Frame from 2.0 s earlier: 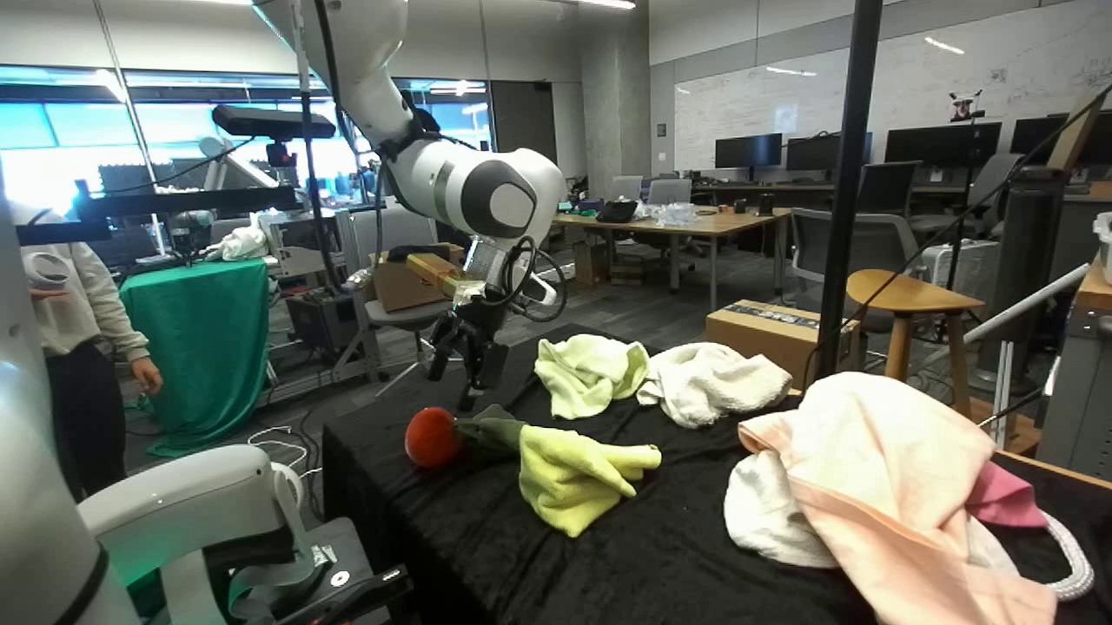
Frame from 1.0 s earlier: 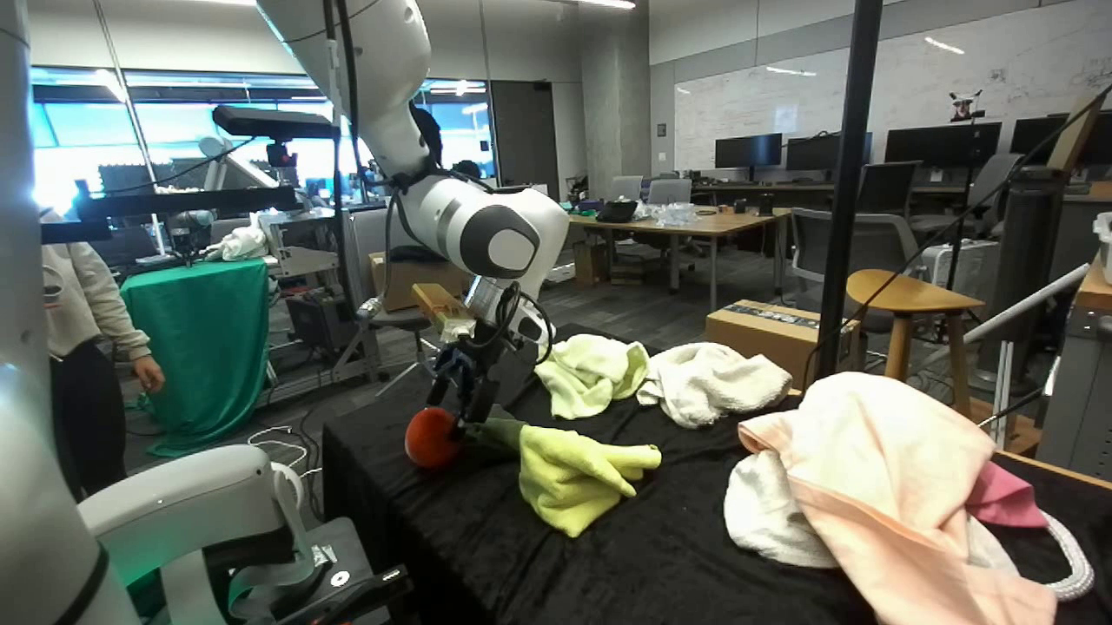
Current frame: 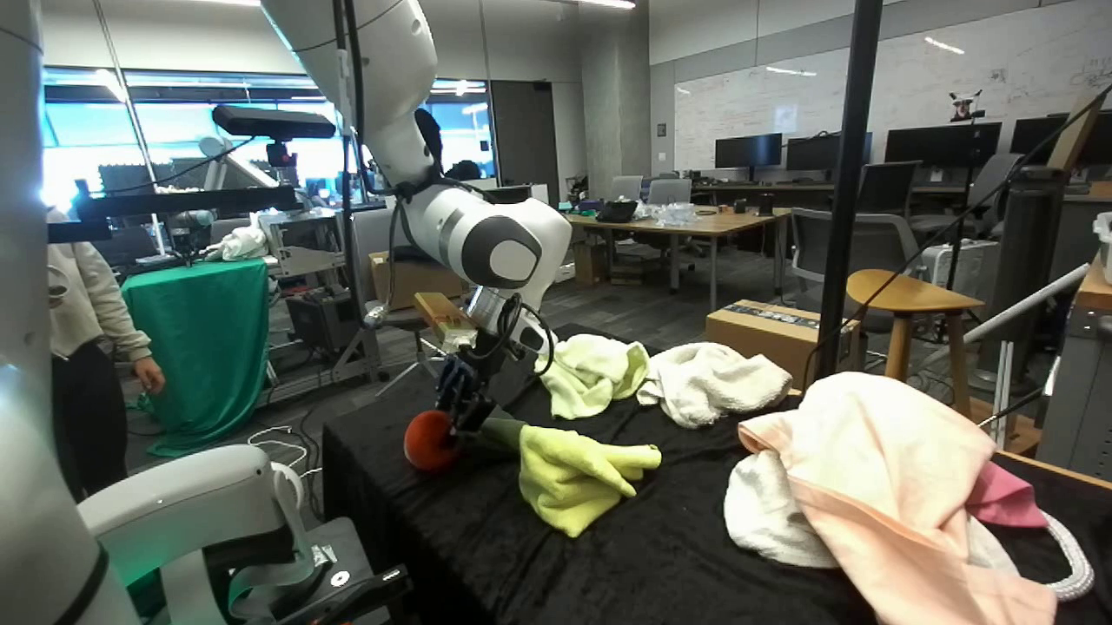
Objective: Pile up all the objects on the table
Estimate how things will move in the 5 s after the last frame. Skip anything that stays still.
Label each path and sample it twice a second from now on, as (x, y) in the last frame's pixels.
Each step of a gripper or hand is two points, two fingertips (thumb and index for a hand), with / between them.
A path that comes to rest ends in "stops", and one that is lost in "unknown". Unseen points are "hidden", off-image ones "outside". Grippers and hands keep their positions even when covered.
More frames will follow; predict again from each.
red plush radish with green leaves: (457, 437) (467, 431) (504, 389) (598, 362) (725, 377) (784, 438) (795, 476) (793, 480) (789, 477) stops
human hand on the left: outside (52, 266)/(59, 274) (34, 251)/(46, 256) (23, 255)/(36, 259) outside outside outside outside outside outside outside
human hand on the right: (146, 389)/(156, 394) (144, 389)/(155, 394) (136, 392)/(145, 398) (123, 397)/(134, 404) (116, 399)/(128, 406) (115, 399)/(127, 406) (115, 399)/(127, 406) (115, 399)/(127, 406) (117, 400)/(128, 406) (124, 398)/(135, 404) (133, 394)/(144, 401)
gripper: (447, 447)/(436, 428) (449, 435)/(445, 430) (486, 388)/(481, 383) (584, 355)/(577, 351) (715, 376)/(706, 372) (773, 461)/(764, 455) (786, 512)/(777, 505) (781, 516)/(766, 505) (792, 503)/(747, 471) (737, 441)/(690, 413) (640, 429)/(606, 403)

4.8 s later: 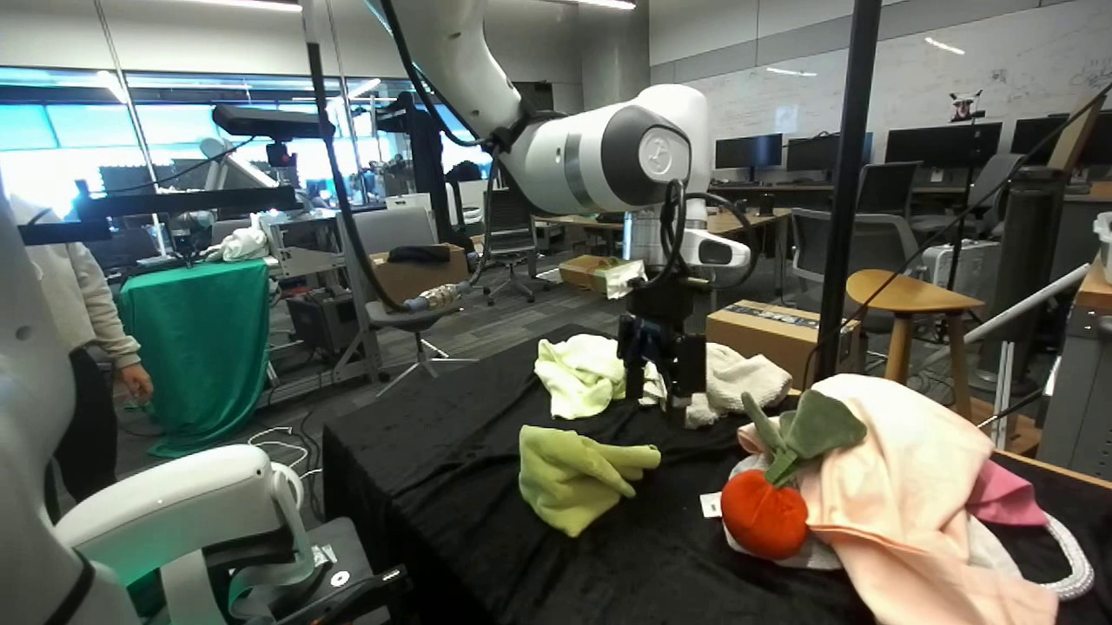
red plush radish with green leaves: (785, 474) (785, 474) (785, 474) (785, 474) (785, 474) (785, 474) (785, 474) (785, 474) (787, 475) (801, 485) (803, 488)
yellow-green cloth: (577, 476) (576, 476) (571, 476) (563, 477) (567, 479) (597, 462) (631, 442) (665, 421) (719, 428) (755, 447) (758, 451)
gripper: (676, 426)/(637, 400) (603, 446)/(574, 418) (571, 461)/(550, 428) (553, 469)/(535, 433) (561, 483)/(542, 447) (563, 487)/(554, 471) (595, 462)/(591, 456) (653, 409)/(647, 403) (709, 412)/(703, 408) (766, 470)/(760, 465) (772, 482)/(760, 473)

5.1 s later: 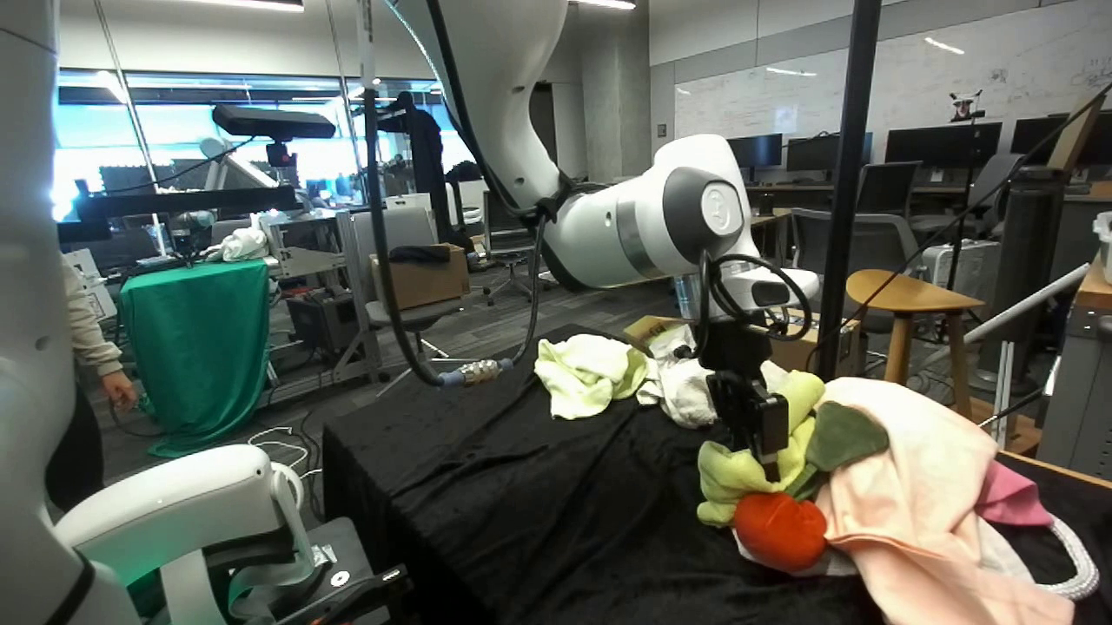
yellow-green cloth: (758, 451) (732, 456) (704, 460) stops
human hand on the left: outside outside (68, 266)/(91, 270) (117, 273)/(143, 277) (154, 285)/(178, 288) (173, 299)/(199, 303) (177, 312)/(202, 317) (174, 320)/(196, 322) (167, 321)/(186, 325) outside outside
gripper: (772, 481)/(753, 467) (762, 445)/(721, 424) (732, 379)/(691, 367) (690, 350)/(650, 345) (687, 344)/(646, 336) (701, 345)/(658, 335) (713, 357)/(668, 347) (731, 371)/(685, 361) (735, 376)/(693, 367) (722, 380)/(707, 376) (719, 365)/(714, 364)

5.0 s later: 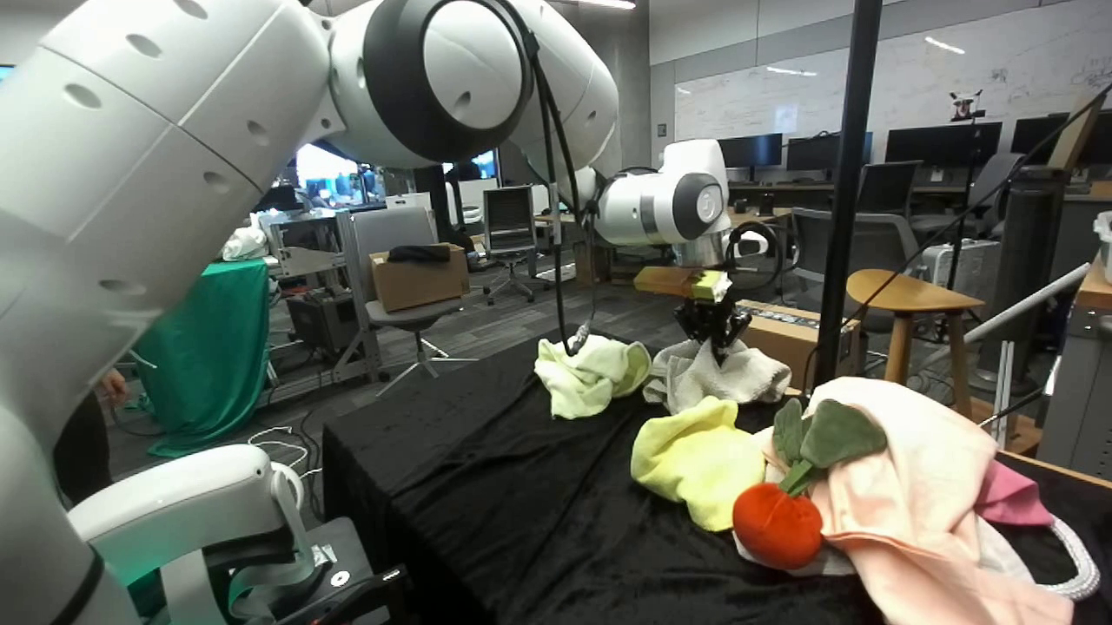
white terry towel: (714, 377) (724, 352) (756, 345) (751, 373) (733, 413) (722, 438) stops
human hand on the left: outside outside outside outside outside outside (45, 245)/(66, 248) (87, 247)/(113, 249) (121, 257)/(148, 259) (144, 270)/(169, 273) (153, 285)/(179, 288)
gripper: (719, 365)/(714, 364) (724, 330)/(718, 329) (748, 311)/(742, 310) (762, 346)/(755, 344) (729, 421)/(722, 419) (722, 445)/(715, 442) (740, 411)/(703, 401) (729, 338)/(677, 333) (651, 322)/(607, 321) (623, 332)/(584, 331) (633, 349)/(595, 346)

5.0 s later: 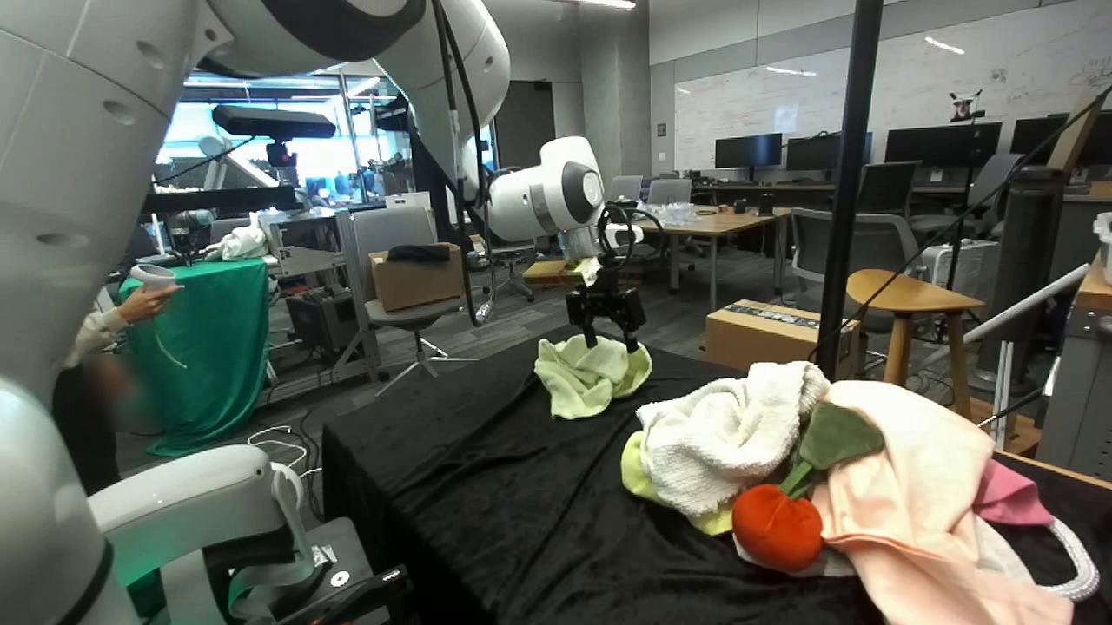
pale green cloth: (589, 373) (590, 375) (592, 375) (592, 376) (596, 373) (614, 364) (668, 347) (728, 326) (752, 325) (772, 364) (782, 382)
human hand on the right: (109, 391)/(120, 398) (108, 391)/(119, 398) (109, 391)/(119, 398) (114, 389)/(124, 396) (124, 388)/(134, 394) (134, 386)/(145, 391) (138, 386)/(149, 392) (132, 392)/(143, 399) (125, 396)/(136, 403) stops
gripper: (633, 349)/(595, 346) (644, 370)/(606, 364) (643, 374)/(608, 367) (632, 374)/(618, 370) (629, 364)/(627, 364) (653, 331)/(651, 331) (694, 302)/(692, 301) (748, 266)/(746, 266) (793, 272)/(788, 271) (816, 289)/(783, 282) (723, 285)/(679, 280)

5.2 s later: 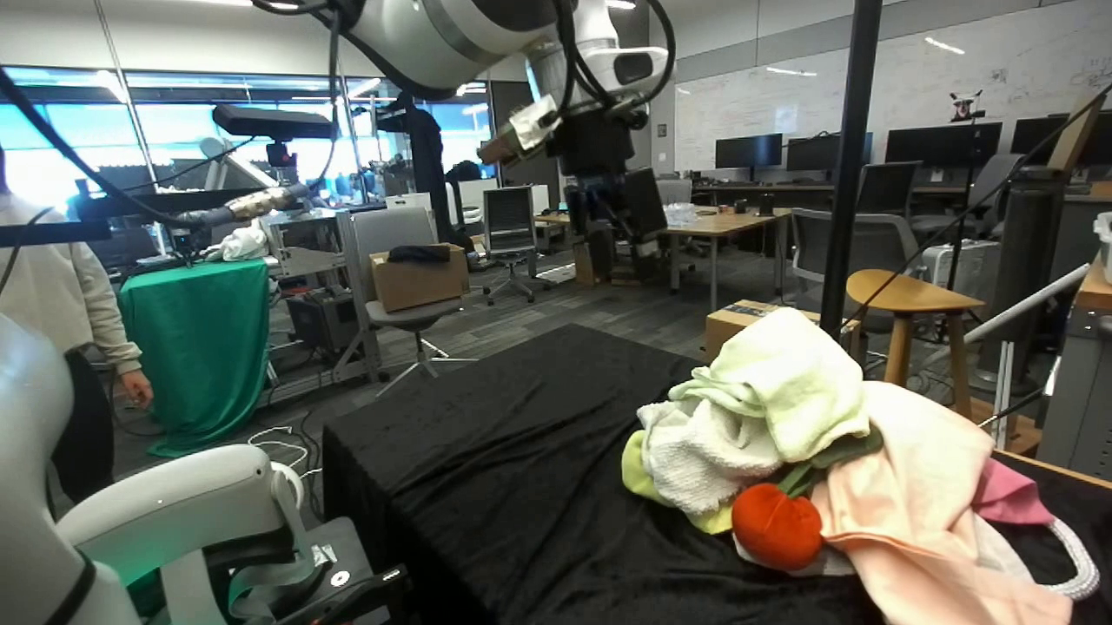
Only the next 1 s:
gripper: (656, 278)/(613, 272) (545, 248)/(498, 246) (509, 262)/(458, 259)

